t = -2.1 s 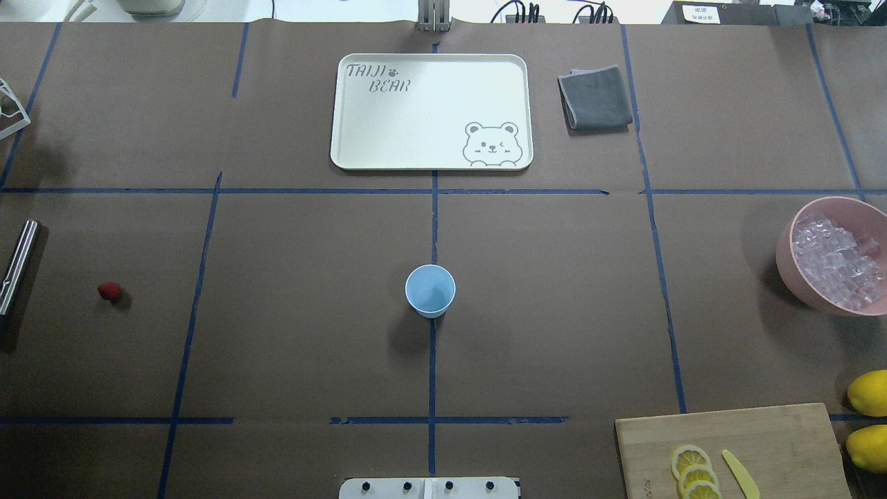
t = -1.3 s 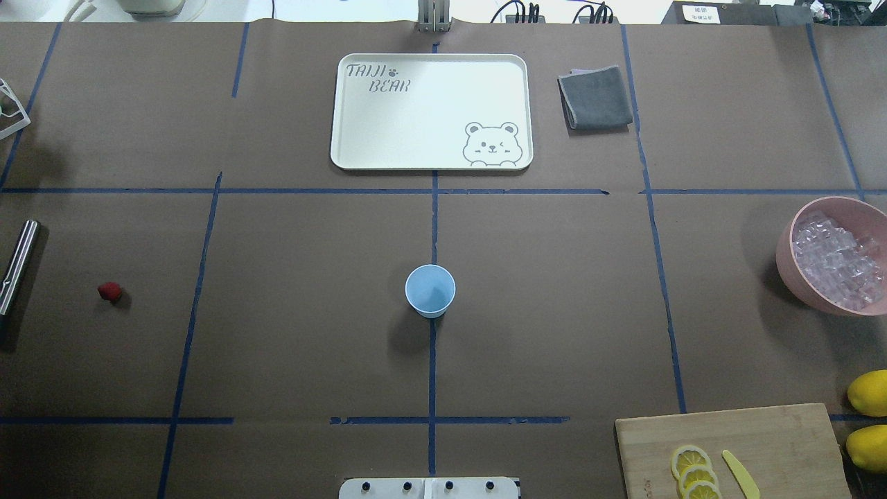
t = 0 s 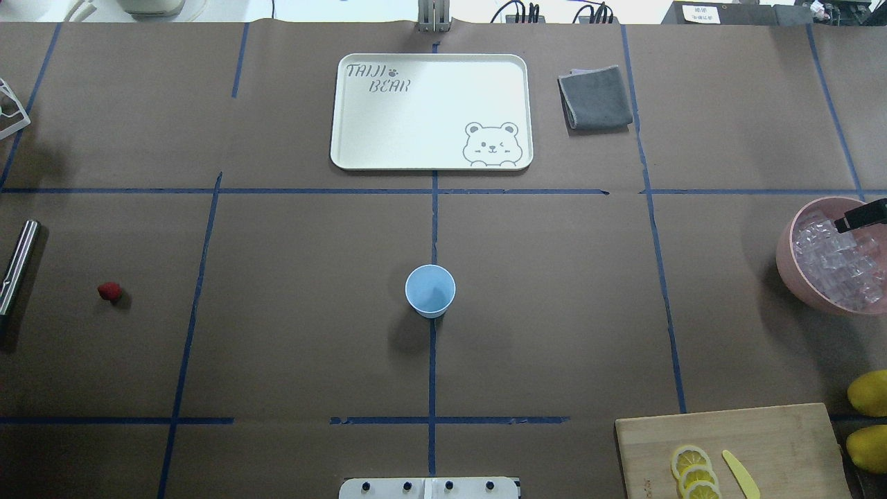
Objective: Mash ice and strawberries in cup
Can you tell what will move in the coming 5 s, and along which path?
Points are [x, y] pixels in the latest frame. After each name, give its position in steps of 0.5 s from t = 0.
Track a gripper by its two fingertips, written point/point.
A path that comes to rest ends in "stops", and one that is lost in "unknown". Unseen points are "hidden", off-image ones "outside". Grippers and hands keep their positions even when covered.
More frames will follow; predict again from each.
clear ice cube: [841, 241] [841, 241] [841, 241] [841, 241] [790, 234] [709, 223] [627, 213] [502, 253] hidden hidden hidden
robot's right gripper: [840, 226]/[885, 216] [832, 234]/[871, 224] [830, 239]/[863, 231] [836, 239]/[853, 234] [832, 222]/[844, 219] [785, 181]/[798, 178] [629, 197]/[643, 196] [487, 244]/[502, 244] [421, 278]/[435, 279] [419, 288]/[434, 289] [401, 288]/[453, 289]

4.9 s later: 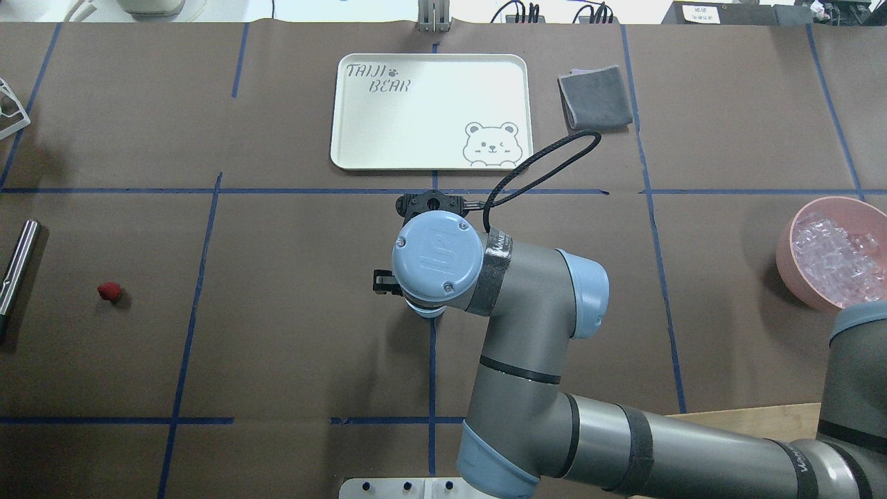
robot's right gripper: [404, 289]/[449, 290] [428, 278]/[483, 276] [551, 246]/[605, 233] [691, 236]/[739, 217] [781, 244]/[824, 220] [804, 250]/[846, 228] [815, 257]/[852, 239] [821, 263]/[855, 247] [822, 264]/[854, 249] [823, 265]/[853, 252] [822, 268]/[849, 255]

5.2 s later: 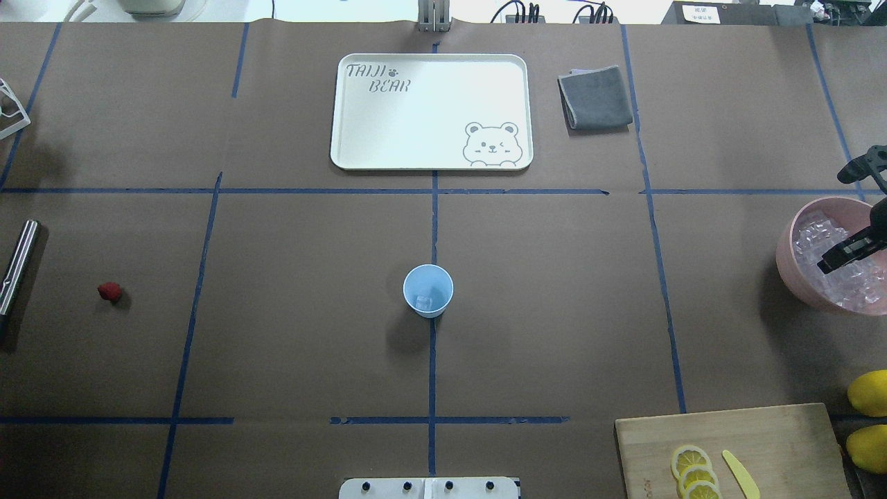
clear ice cube: [827, 269] [826, 264] hidden hidden hidden hidden hidden hidden hidden [432, 292] [432, 292]
robot's right gripper: [823, 268]/[846, 257] [824, 263]/[836, 257] [814, 236]/[827, 231] [676, 218]/[692, 217] [527, 262]/[544, 263] [448, 288]/[465, 290] [419, 290]/[435, 292] [416, 290]/[440, 293] [402, 286]/[458, 291] [465, 261]/[521, 260] [631, 235]/[685, 222]

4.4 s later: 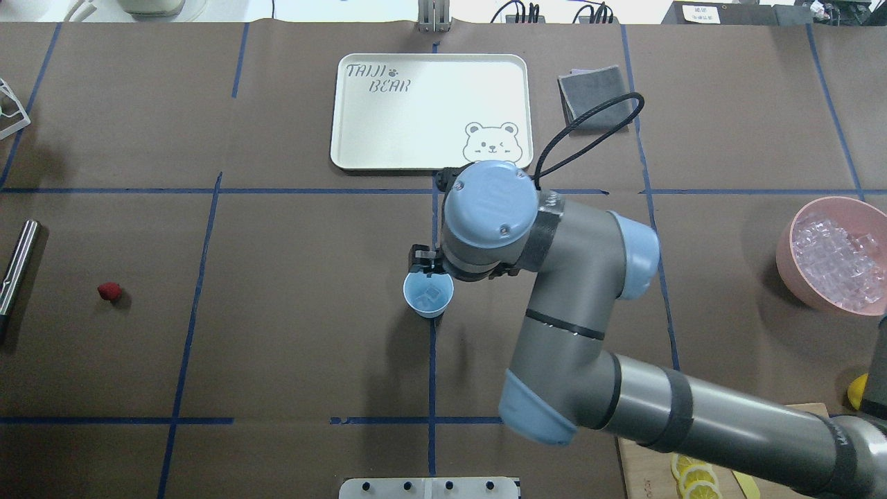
clear ice cube: [856, 276] [856, 276] [856, 276] [856, 276] [856, 276] [856, 276] [856, 276] [856, 276] [856, 276] [843, 262] hidden
robot's right gripper: [433, 270]/[490, 272] [579, 241]/[634, 232] [736, 224]/[788, 206] [805, 238]/[851, 216] [828, 250]/[872, 226] [846, 259]/[885, 234] [848, 266]/[884, 244] [853, 277]/[883, 259] [856, 272]/[868, 264] [844, 262]/[857, 254] [746, 227]/[762, 224]

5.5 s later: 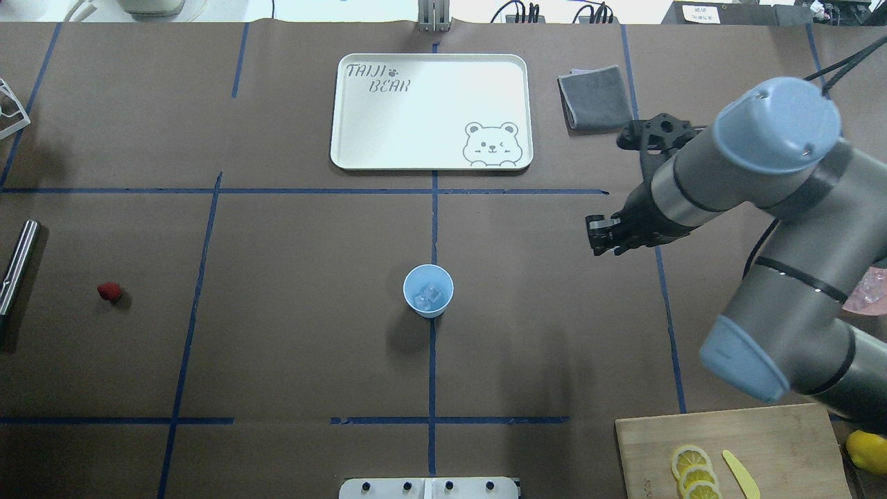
robot's right gripper: [592, 250]/[608, 250] [467, 278]/[484, 280] [421, 285]/[437, 288] [406, 283]/[453, 290] [410, 279]/[467, 286] [510, 230]/[565, 228] [671, 186]/[723, 172] [853, 203]/outside outside outside outside

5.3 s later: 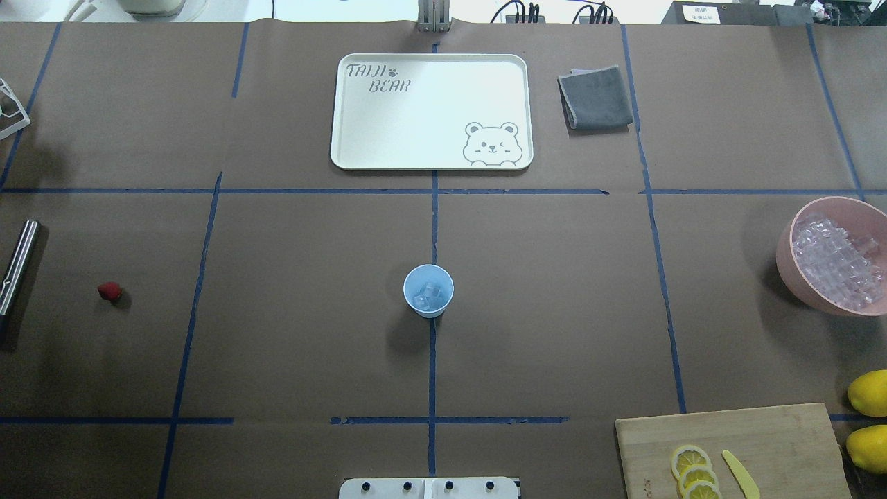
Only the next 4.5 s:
red strawberry: [109, 291] [109, 291] [109, 291] [109, 291] [110, 292] [114, 290] [127, 279] [196, 275] [282, 276] [376, 291]
robot's left gripper: outside outside/[1, 226] [45, 259]/[95, 259] [78, 281]/[127, 282] [88, 285]/[129, 286] [105, 286]/[119, 286] [118, 277]/[133, 277] [162, 252]/[177, 252] [273, 272]/[289, 270] [370, 286]/[386, 284]

